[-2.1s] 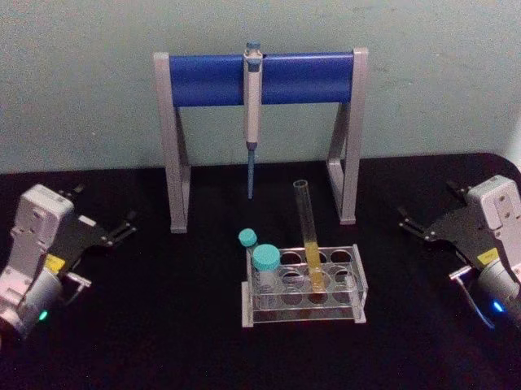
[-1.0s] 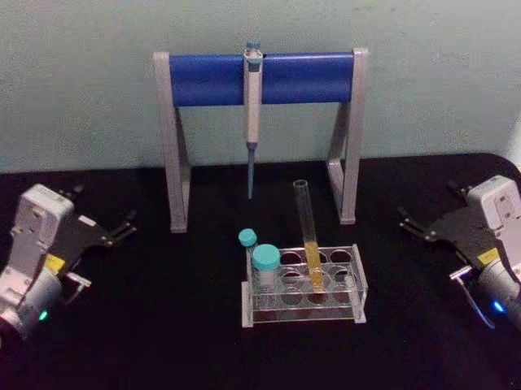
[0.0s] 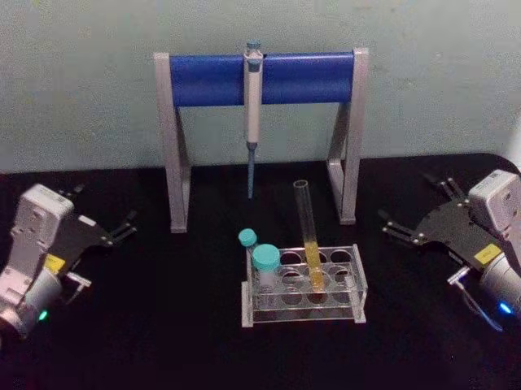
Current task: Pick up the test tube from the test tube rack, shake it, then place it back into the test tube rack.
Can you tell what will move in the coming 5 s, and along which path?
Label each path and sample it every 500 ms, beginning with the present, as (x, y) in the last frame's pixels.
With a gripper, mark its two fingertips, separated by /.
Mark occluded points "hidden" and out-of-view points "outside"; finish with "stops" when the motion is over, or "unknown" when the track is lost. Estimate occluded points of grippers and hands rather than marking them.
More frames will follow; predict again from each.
glass test tube with yellow liquid: (309, 237) (309, 237) (309, 237) (309, 237) (309, 237) (309, 237) (309, 237) (310, 236) (313, 233) (315, 229) (326, 201)
robot's right gripper: (384, 210)/(428, 176) (340, 223)/(380, 186) (305, 215)/(344, 182) (290, 211)/(329, 182) (287, 216)/(326, 188) (285, 217)/(323, 189) (287, 215)/(321, 189) (295, 208)/(313, 195) (301, 205)/(310, 199) (302, 201)/(312, 194) (317, 167)/(327, 160)

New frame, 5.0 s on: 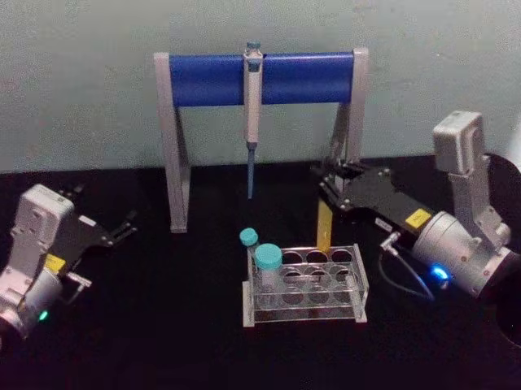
glass test tube with yellow liquid: (326, 201) (339, 175) (337, 176) (327, 187) (335, 214) (375, 197) (346, 176) (326, 184) (355, 200) (365, 187) (332, 175)
robot's right gripper: (317, 167)/(327, 160) (331, 147)/(343, 138) (332, 149)/(343, 141) (312, 159)/(322, 150) (327, 185)/(336, 175) (365, 171)/(375, 163) (338, 146)/(348, 137) (308, 153)/(316, 144) (351, 176)/(359, 168) (360, 162)/(369, 153) (320, 140)/(329, 132)

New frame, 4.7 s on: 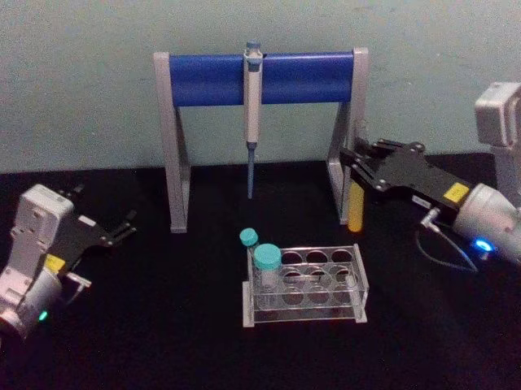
glass test tube with yellow liquid: (358, 176) (314, 175) (354, 206) (374, 194) (345, 178) (322, 193) (335, 208) (327, 207) (323, 213) (318, 220) (315, 226)
robot's right gripper: (348, 149)/(357, 141) (308, 144)/(316, 136) (335, 183)/(341, 174) (370, 168)/(378, 160) (334, 145)/(343, 137) (312, 163)/(319, 154) (326, 180)/(334, 171) (316, 181)/(324, 171) (311, 184)/(319, 175) (308, 191)/(315, 182) (305, 199)/(312, 191)

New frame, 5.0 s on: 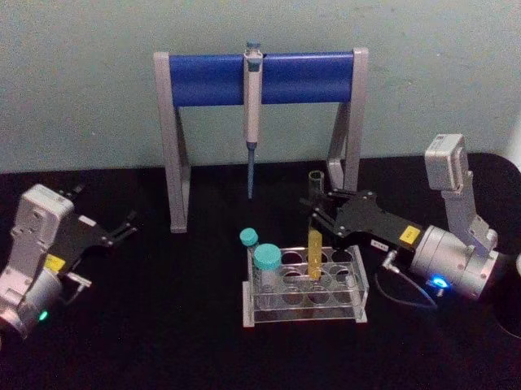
glass test tube with yellow liquid: (315, 226) (314, 233) stops
robot's right gripper: (305, 199)/(312, 191) (302, 208)/(310, 200) (302, 211)/(309, 202) (302, 213)/(309, 205) (301, 214)/(309, 205) (301, 214)/(309, 205) (300, 214)/(309, 203) (292, 223)/(315, 195) (290, 227)/(319, 193) (326, 167)/(366, 140) (371, 187)/(419, 171)

